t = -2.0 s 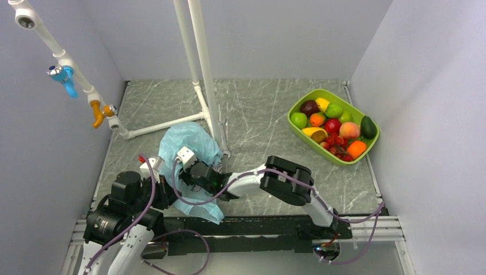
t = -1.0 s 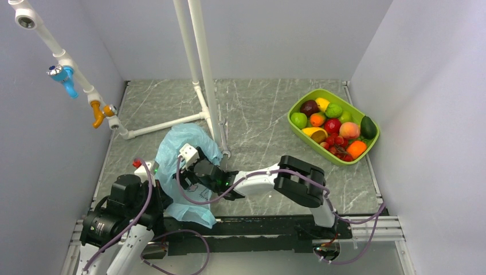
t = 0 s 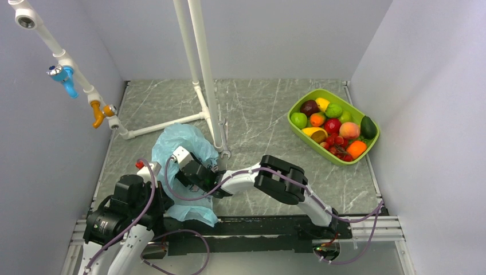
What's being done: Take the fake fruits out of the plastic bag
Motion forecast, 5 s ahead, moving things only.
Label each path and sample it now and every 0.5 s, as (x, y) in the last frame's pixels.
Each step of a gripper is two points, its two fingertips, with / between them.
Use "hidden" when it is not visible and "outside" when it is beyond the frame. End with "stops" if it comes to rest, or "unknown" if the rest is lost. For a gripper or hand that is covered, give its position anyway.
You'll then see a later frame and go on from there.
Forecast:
green starfruit: hidden hidden hidden (199, 185) (238, 154) hidden hidden hidden (328, 123) stops
robot's left gripper: (173, 202)/(173, 202) (173, 202)/(173, 202) (173, 201)/(173, 201) (174, 195)/(174, 195) (175, 191)/(175, 191) (178, 189)/(178, 189) stops
robot's right gripper: (180, 173)/(188, 164) (179, 167)/(189, 158) (186, 191)/(192, 180) (199, 199)/(203, 186) (249, 152)/(261, 146) (308, 131)/(320, 136) (322, 114)/(340, 126) (299, 117)/(320, 125) (230, 164)/(238, 157) (193, 179)/(209, 169) (174, 169)/(192, 170)

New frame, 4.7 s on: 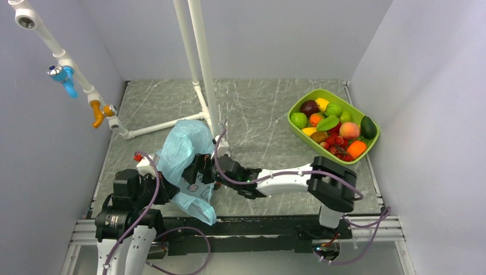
light blue plastic bag: (187, 166) (187, 165) (190, 161) (195, 160) (195, 161) (195, 162) (197, 162) (196, 161) (194, 160) stops
robot's right gripper: (180, 173)/(198, 170) (176, 165)/(192, 167) (210, 158)/(211, 158) (243, 143)/(244, 143) (239, 154)/(257, 148) (215, 176)/(232, 160) (199, 176)/(202, 172) (183, 164)/(193, 156) (175, 155)/(193, 144) (178, 152)/(196, 141) (179, 154)/(193, 145)

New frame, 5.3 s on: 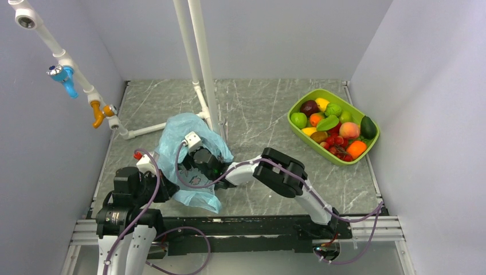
small striped watermelon: hidden hidden (211, 157) (259, 138) (286, 126) hidden (320, 96) stops
robot's right gripper: (183, 155)/(196, 145) (188, 164)/(201, 152) (201, 177)/(213, 164) (248, 146)/(265, 140) (295, 135)/(310, 142) (305, 112)/(318, 122) (316, 95)/(327, 106) (314, 96)/(327, 108) (308, 101)/(324, 114) (263, 146)/(278, 145) (220, 171)/(229, 161)

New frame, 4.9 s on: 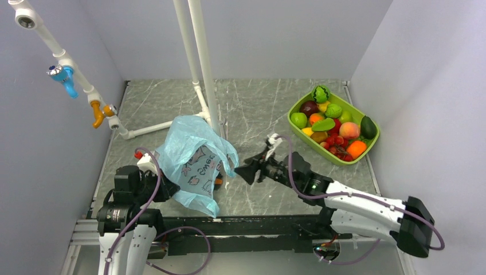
light blue plastic bag: (194, 160) (194, 161) (192, 164) (190, 164) (187, 162) (182, 163) (185, 161) (188, 160) (171, 160) (153, 161) (154, 154)
dark purple mangosteen: hidden hidden hidden hidden hidden hidden hidden hidden (184, 160) (190, 151) (252, 132)
robot's left gripper: (179, 187)/(179, 187) (179, 188)/(179, 188) (172, 189)/(172, 189) (172, 189)/(172, 189) (180, 190)/(180, 190) (181, 190)/(181, 190) (178, 193)/(178, 193) (175, 195)/(175, 195) (160, 184)/(160, 184) (152, 168)/(152, 168) (169, 164)/(169, 164)
robot's right gripper: (234, 169)/(243, 161) (182, 183)/(190, 172) (180, 176)/(189, 167) (170, 179)/(185, 164) (165, 182)/(179, 165) (164, 178)/(173, 166) (178, 160)/(180, 159) (189, 157)/(191, 156) (195, 166)/(196, 164) (198, 161)/(200, 158) (250, 144)/(253, 143)

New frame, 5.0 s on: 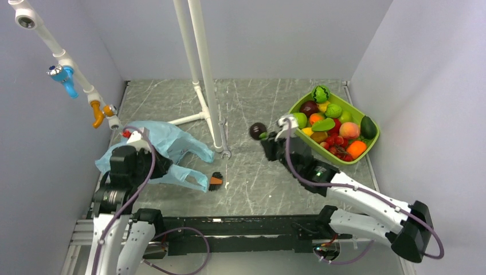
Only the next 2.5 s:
dark purple mangosteen: (258, 131) (303, 118) (310, 109) stops
robot's left gripper: (171, 161)/(171, 161) (171, 159)/(186, 156) (158, 160)/(177, 161) (144, 158)/(165, 162) (119, 150)/(144, 153) (89, 156)/(118, 160)
robot's right gripper: (262, 141)/(264, 140) (311, 125)/(313, 126) (311, 117)/(313, 118) (305, 118)/(319, 122) (321, 115)/(346, 118) (355, 136)/(382, 138)

